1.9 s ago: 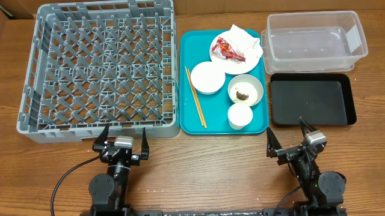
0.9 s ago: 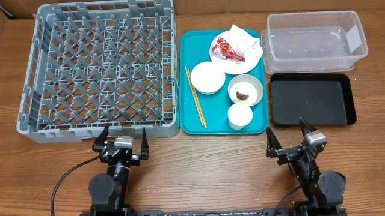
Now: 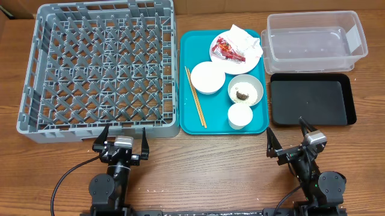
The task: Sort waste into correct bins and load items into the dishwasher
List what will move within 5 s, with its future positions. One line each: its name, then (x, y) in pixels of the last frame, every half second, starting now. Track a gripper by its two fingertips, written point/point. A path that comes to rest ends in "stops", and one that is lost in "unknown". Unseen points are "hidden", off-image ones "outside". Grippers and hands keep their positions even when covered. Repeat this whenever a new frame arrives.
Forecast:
red wrapper: (228, 51) (228, 51) (228, 51) (228, 51) (228, 50) (227, 49) hidden hidden hidden hidden (300, 37)
white paper napkin: (244, 42) (244, 42) (244, 42) (244, 42) (244, 42) (244, 42) (246, 31) (250, 12) (266, 17) (289, 38) (303, 50)
robot's right gripper: (268, 127)/(299, 119) (268, 127)/(299, 119) (273, 123)/(305, 115) (267, 79)/(299, 72) (227, 43)/(250, 39) (224, 52)/(248, 41) (228, 64)/(246, 57) (241, 51)/(241, 51) (315, 21)/(315, 21) (291, 29)/(316, 43) (231, 53)/(257, 58)

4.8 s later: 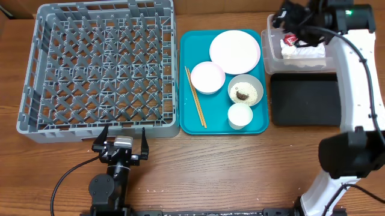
white cup: (240, 116) (240, 116) (240, 115) (240, 115) (236, 101) (221, 69) (202, 54) (192, 64) (182, 74) (161, 54) (157, 41)
robot's left gripper: (109, 126)/(142, 129) (109, 126)/(142, 129) (109, 126)/(142, 129) (109, 126)/(142, 129) (104, 116)/(140, 120) (165, 56)/(179, 63) (183, 84)/(182, 64) (180, 81)/(178, 65) (187, 83)/(185, 72) (172, 62)/(170, 60) (154, 35)/(156, 21)
robot's right gripper: (269, 23)/(295, 35) (236, 94)/(263, 98) (242, 113)/(267, 117) (245, 116)/(260, 118) (250, 119)/(250, 119) (233, 65)/(233, 65) (207, 66)/(207, 66) (193, 75)/(193, 75) (186, 79)/(186, 79) (205, 67)/(217, 77) (230, 73)/(255, 78)

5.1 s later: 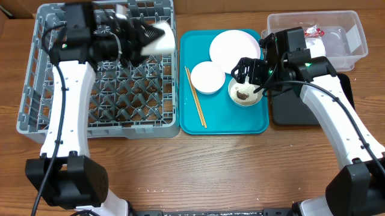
white cup: (158, 39) (154, 98) (159, 113) stops
grey-white bowl: (245, 91) (245, 91) (245, 91) (245, 91) (246, 91) (250, 91) (265, 92) (280, 93) (293, 93) (300, 90) (303, 86)
portion of white rice: (244, 93) (244, 93) (244, 93) (244, 93) (244, 93) (249, 94) (269, 99) (288, 104) (303, 109) stops
brown food scrap: (242, 95) (242, 95) (242, 95) (242, 95) hidden hidden hidden hidden hidden (306, 107) (306, 107)
robot's left gripper: (155, 50)/(164, 37) (142, 96)/(161, 92) (144, 113)/(170, 109) (139, 60)/(167, 55) (124, 41)/(158, 35) (117, 39)/(151, 33) (118, 39)/(151, 33) (120, 37)/(153, 30) (121, 38)/(154, 30) (124, 38)/(157, 31) (125, 39)/(158, 32)
robot's right gripper: (232, 75)/(258, 81) (235, 82)/(261, 87) (235, 81)/(262, 87) (223, 80)/(244, 85) (222, 98)/(232, 96) (234, 99)/(234, 99) (244, 87)/(244, 87) (284, 83)/(284, 83) (293, 88)/(293, 88) (309, 80)/(309, 80) (312, 76)/(312, 76)

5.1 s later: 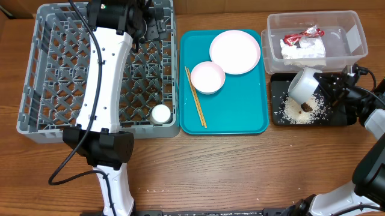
grey-white bowl: (304, 85) (303, 83) (298, 80) (301, 75) (293, 62) (261, 67) (247, 72) (255, 81) (249, 93) (237, 99) (235, 100)
robot's left gripper: (125, 39)/(158, 32) (126, 39)/(158, 32) (128, 40)/(161, 33) (130, 42)/(162, 34) (131, 42)/(163, 34) (133, 42)/(165, 33) (133, 42)/(165, 34) (133, 42)/(165, 34) (135, 42)/(167, 36) stops
robot's right gripper: (312, 75)/(312, 75) (311, 73)/(311, 73) (305, 70)/(305, 70) (308, 65)/(308, 65) (296, 51)/(296, 51) (248, 58)/(248, 58) (254, 51)/(254, 51) (245, 65)/(245, 65) (233, 90)/(233, 90) (220, 98)/(225, 98) (234, 77)/(247, 82)

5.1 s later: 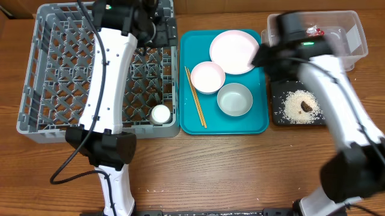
grey-white bowl: (235, 100) (235, 100) (235, 100) (235, 100) (236, 100) (188, 32) hidden (136, 12) (141, 10) (153, 23) (155, 29)
robot's left gripper: (142, 43)/(174, 38) (201, 75)/(223, 77) (214, 99)/(229, 100) (216, 103)/(223, 103) (216, 104)/(216, 104) (171, 25)/(171, 25) outside (125, 8)/(125, 8) (129, 13)/(129, 13) (144, 23)/(154, 25) (156, 28)/(172, 34)
robot's right gripper: (254, 64)/(270, 73) (287, 63)/(306, 78) (303, 60)/(328, 82) stops

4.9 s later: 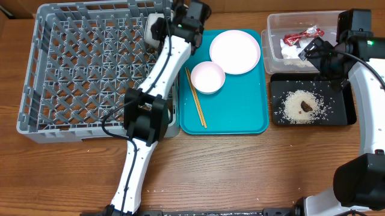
small pink bowl: (208, 77) (208, 77) (193, 57) (178, 38) hidden (136, 49) (144, 49) (146, 49) (147, 52) (147, 54) (150, 60)
robot's left gripper: (153, 29)/(167, 35) (186, 37)/(205, 45) (195, 63)/(209, 71) (196, 68)/(197, 68) (122, 17)/(122, 17) (128, 47)/(128, 47) (137, 43)/(137, 43) (139, 42)/(139, 42) (132, 45)/(132, 45) (134, 48)/(134, 48) (148, 55)/(151, 58)

